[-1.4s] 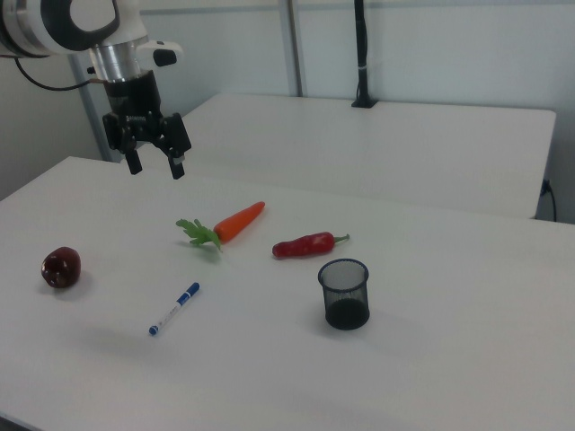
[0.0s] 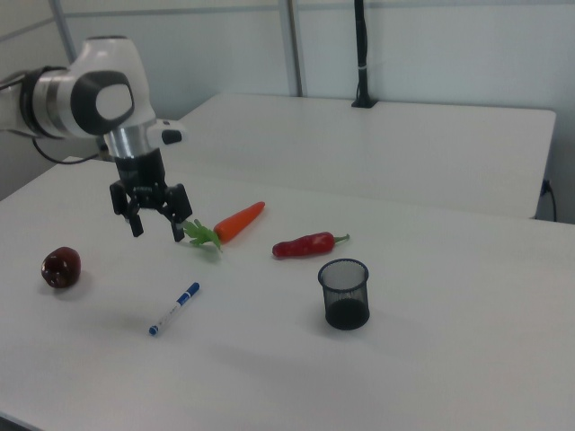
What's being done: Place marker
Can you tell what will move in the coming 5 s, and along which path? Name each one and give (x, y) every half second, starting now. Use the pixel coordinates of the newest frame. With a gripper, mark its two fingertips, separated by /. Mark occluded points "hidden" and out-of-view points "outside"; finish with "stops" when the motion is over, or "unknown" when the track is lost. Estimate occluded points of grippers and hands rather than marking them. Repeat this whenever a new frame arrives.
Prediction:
blue and white marker: (174, 309) (174, 309) (174, 309) (172, 308) (168, 304) (159, 285) (171, 261) (224, 226) (265, 224) (301, 239) (337, 254)
gripper: (180, 240)/(143, 236) (193, 278)/(160, 271) (196, 295)/(176, 289) (194, 298)/(181, 294) (191, 297)/(184, 295) (186, 294)/(181, 292) (170, 246)/(164, 245) (225, 208)/(220, 206) (330, 194)/(324, 191) (367, 204)/(360, 202) (365, 234)/(359, 232)

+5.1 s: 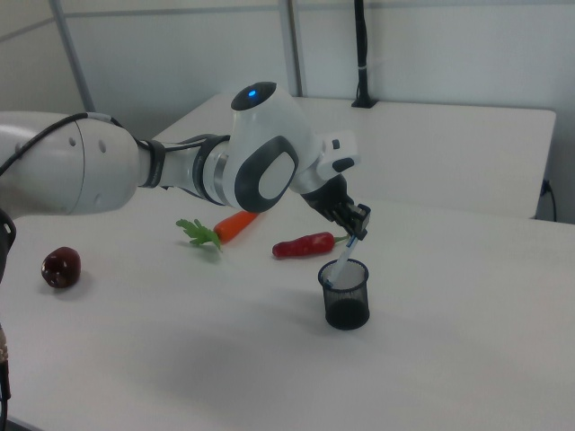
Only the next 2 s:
blue and white marker: (343, 257) (345, 270) (348, 283) stops
gripper: (365, 237)/(359, 234) (376, 240)/(353, 232) (365, 222)/(330, 211) (260, 189)/(227, 184) (185, 178)/(147, 176)

